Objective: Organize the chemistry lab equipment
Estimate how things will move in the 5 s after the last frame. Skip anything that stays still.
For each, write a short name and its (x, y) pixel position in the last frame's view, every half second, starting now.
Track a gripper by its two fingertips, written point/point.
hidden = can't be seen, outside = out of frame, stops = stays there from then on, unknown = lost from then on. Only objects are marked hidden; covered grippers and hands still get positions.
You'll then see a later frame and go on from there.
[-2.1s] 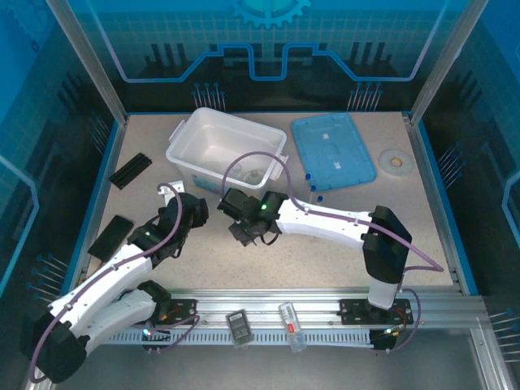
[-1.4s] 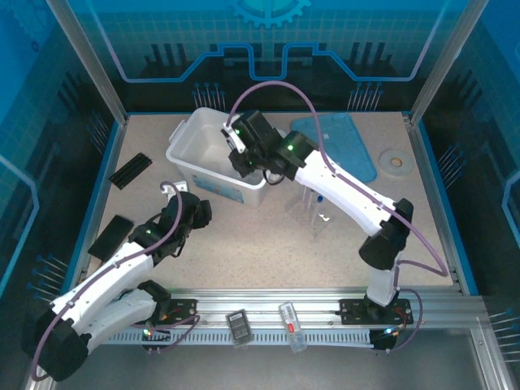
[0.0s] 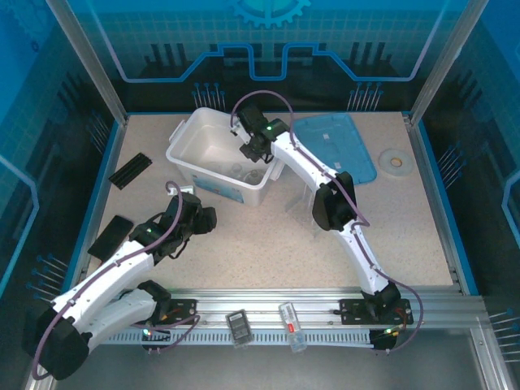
blue tweezers: hidden hidden (257, 167) (254, 167) (253, 167) (251, 169) (249, 170) hidden hidden hidden (248, 179)
white plastic storage box: (227, 156) (227, 156) (227, 156) (227, 156) (227, 156) (225, 158) (220, 163) (215, 171) (214, 176) (216, 175) (219, 173)
robot's left gripper: (187, 215)/(209, 213) (187, 216)/(209, 213) (186, 216)/(209, 214) (186, 215)/(208, 212) (184, 212)/(206, 210) (195, 215)/(216, 212) (206, 217)/(228, 216) (207, 215)/(228, 214) (219, 223)/(240, 225) (236, 219)/(258, 222) (245, 215)/(267, 219)
robot's right gripper: (252, 151)/(255, 148) (251, 160)/(254, 156) (251, 161)/(257, 154) (245, 151)/(256, 141) (217, 154)/(228, 142) (210, 164)/(222, 154) (211, 185)/(221, 176) (216, 190)/(226, 180) (219, 202)/(228, 191) (223, 197)/(233, 186) (237, 157)/(252, 146)

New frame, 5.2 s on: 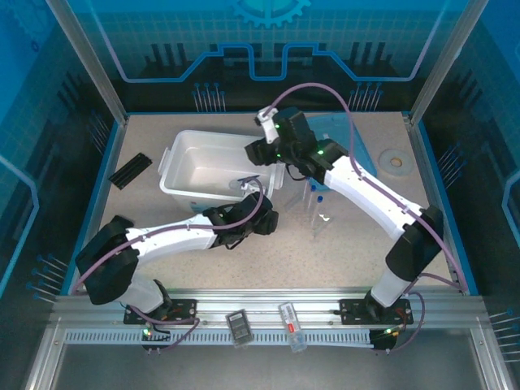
blue plastic lid: (333, 151) (333, 151) (333, 151) (333, 151) (333, 151) (333, 151) (332, 150) (332, 142) (332, 138) (332, 137) (335, 128)
robot's left gripper: (249, 211)/(271, 216) (254, 206)/(275, 211) (258, 214)/(279, 221) (229, 193)/(253, 201) (190, 186)/(220, 188) (175, 186)/(208, 185) (172, 188)/(205, 186) (170, 189)/(202, 187) (168, 190)/(201, 188) stops
robot's right gripper: (251, 148)/(268, 139) (318, 144)/(336, 148) (334, 170)/(347, 183) (339, 176)/(348, 192) (337, 175)/(343, 192) (337, 174)/(342, 191) (339, 170)/(341, 187) (344, 158)/(344, 174) (344, 152)/(343, 165) (342, 151)/(341, 157) (345, 148)/(345, 151)

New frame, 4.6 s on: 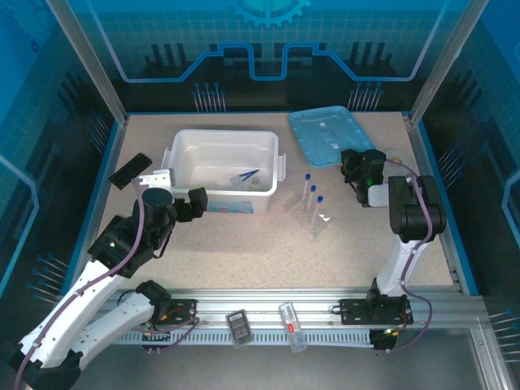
blue plastic lid: (332, 136) (336, 126) (326, 104) (287, 93) (236, 107) (227, 126) (219, 134) (218, 137) (216, 141) (212, 134) (209, 126)
robot's left gripper: (166, 192)/(198, 189) (165, 192)/(198, 188) (171, 182)/(202, 178) (176, 169)/(197, 155) (185, 152)/(189, 133) (187, 143)/(186, 123) (188, 145)/(186, 126) (188, 146)/(188, 135) (189, 145)/(189, 137) (188, 141)/(188, 137) (187, 133)/(186, 130)
robot's right gripper: (342, 152)/(342, 156) (347, 145)/(348, 148) (355, 130)/(357, 132) (315, 129)/(319, 129) (264, 141)/(267, 139) (243, 154)/(245, 151) (233, 161)/(234, 159) (231, 162)/(232, 160) (229, 165)/(229, 163) (226, 167)/(227, 165) (226, 168)/(231, 158)

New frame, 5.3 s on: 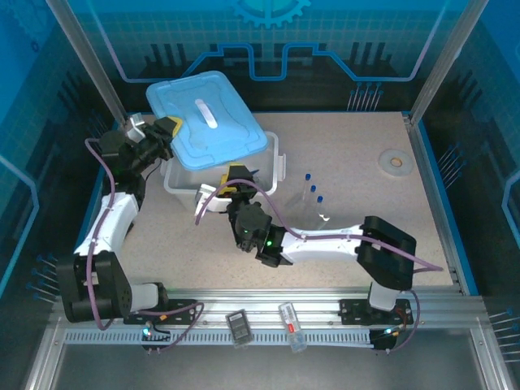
blue plastic lid: (206, 120) (191, 111) (173, 110) (169, 116) (168, 117) (168, 120) (186, 115) (214, 109) (230, 113) (228, 136) (219, 149)
robot's left gripper: (182, 123)/(181, 120) (171, 120)/(169, 116) (157, 119)/(156, 116) (156, 127)/(155, 124) (155, 127)/(154, 124) (155, 130)/(154, 127) (166, 148)/(165, 135) (157, 162)/(163, 144) (146, 171)/(158, 152) (147, 176)/(158, 157) (151, 182)/(162, 164)
robot's right gripper: (226, 175)/(233, 163) (224, 172)/(239, 159) (225, 150)/(238, 152) (214, 141)/(221, 150) (212, 138)/(215, 147) (206, 132)/(207, 136) (212, 124)/(213, 126) (248, 101)/(249, 103) (271, 106)/(271, 108) (270, 127)/(271, 130) (259, 136)/(259, 139)

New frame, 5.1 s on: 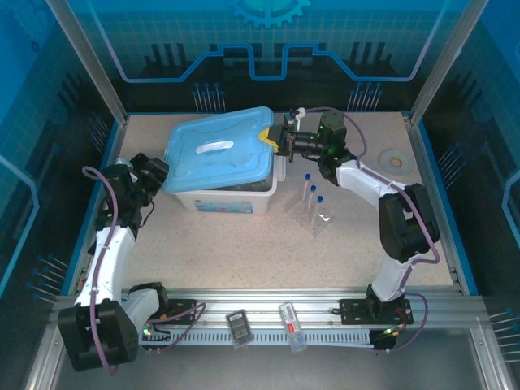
white plastic storage box: (223, 170) (223, 170) (223, 170) (225, 170) (226, 170) (231, 170) (234, 170) (234, 170) (233, 170) stops
blue plastic lid: (218, 151) (220, 152) (222, 154) (224, 155) (226, 159) (231, 161) (234, 161) (233, 161) (233, 161) (231, 161) (228, 160)
robot's left gripper: (152, 183)/(163, 165) (157, 188)/(167, 171) (160, 185)/(170, 168) (164, 185)/(175, 168) (165, 185)/(177, 169) (173, 185)/(184, 169) (176, 188)/(187, 171) (176, 189)/(187, 172) (176, 189)/(187, 173) (175, 191)/(186, 173) (169, 190)/(179, 170)
robot's right gripper: (259, 137)/(259, 139) (260, 141)/(260, 143) (263, 142)/(264, 146) (269, 141)/(270, 151) (285, 144)/(289, 154) (288, 149)/(295, 160) (293, 149)/(302, 158) (287, 148)/(295, 158) (284, 145)/(292, 155) (281, 150)/(290, 161) (279, 152)/(285, 162)

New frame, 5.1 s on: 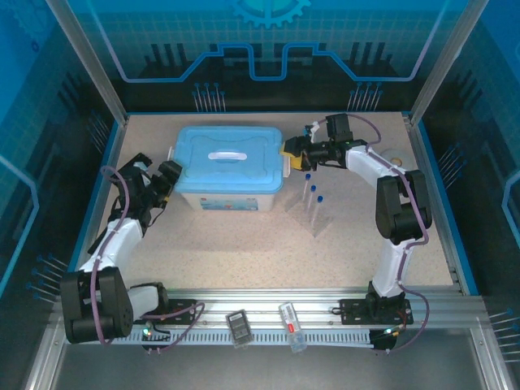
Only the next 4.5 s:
white plastic storage box: (229, 169) (228, 167) (226, 164) (225, 163) (227, 163) (230, 162) (234, 159) (236, 154) stops
blue plastic lid: (227, 160) (227, 158) (225, 155) (224, 154) (226, 155) (229, 154) (232, 150) (235, 145) stops
robot's left gripper: (169, 187)/(178, 168) (169, 177)/(177, 158) (168, 167)/(175, 150) (169, 164)/(175, 152) (170, 164)/(180, 153) (174, 164)/(186, 155) (178, 160)/(192, 154) (181, 153)/(197, 146) (183, 149)/(203, 139) (179, 147)/(199, 132)
robot's right gripper: (280, 152)/(285, 161) (279, 148)/(285, 157) (277, 144)/(283, 153) (275, 142)/(282, 150) (274, 140)/(282, 148) (274, 138)/(283, 146) (275, 135)/(285, 143) (277, 132)/(287, 139) (279, 128)/(290, 137) (283, 132)/(293, 142)

